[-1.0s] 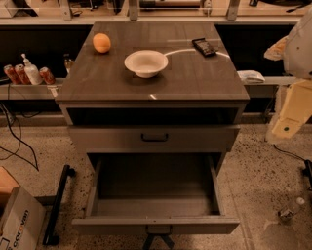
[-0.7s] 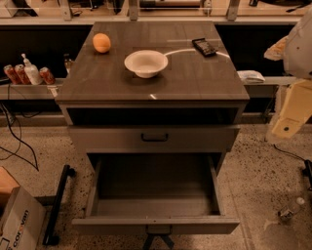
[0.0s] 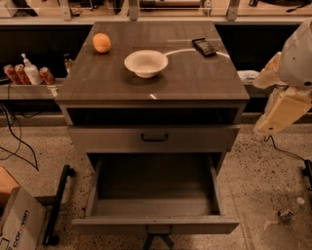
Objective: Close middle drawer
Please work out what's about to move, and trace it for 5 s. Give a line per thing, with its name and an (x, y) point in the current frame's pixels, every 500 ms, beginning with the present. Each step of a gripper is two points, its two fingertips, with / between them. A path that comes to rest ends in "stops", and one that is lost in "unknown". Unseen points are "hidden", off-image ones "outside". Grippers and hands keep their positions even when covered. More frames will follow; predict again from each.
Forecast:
robot gripper with yellow fingers: (254, 83)/(256, 133) (245, 110)/(248, 145) (236, 137)/(240, 157) (226, 160)/(231, 171) (215, 176)/(219, 186) (204, 192)/(206, 202) (198, 202)/(200, 212) (194, 211)/(196, 219) (191, 219)/(193, 227) (191, 225)/(194, 234) (191, 231)/(195, 240)

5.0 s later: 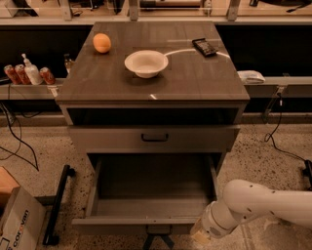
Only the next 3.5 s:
gray drawer with black handle: (156, 194) (156, 190) (156, 185) (156, 181) (155, 176) (155, 172) (155, 169) (155, 166)
robot gripper with yellow fingers: (191, 231)/(195, 240) (191, 226)/(194, 235) (190, 222)/(193, 230) (188, 215)/(191, 223) (187, 203)/(190, 210) (188, 194)/(190, 201) (190, 187)/(188, 199) (192, 180)/(186, 198)

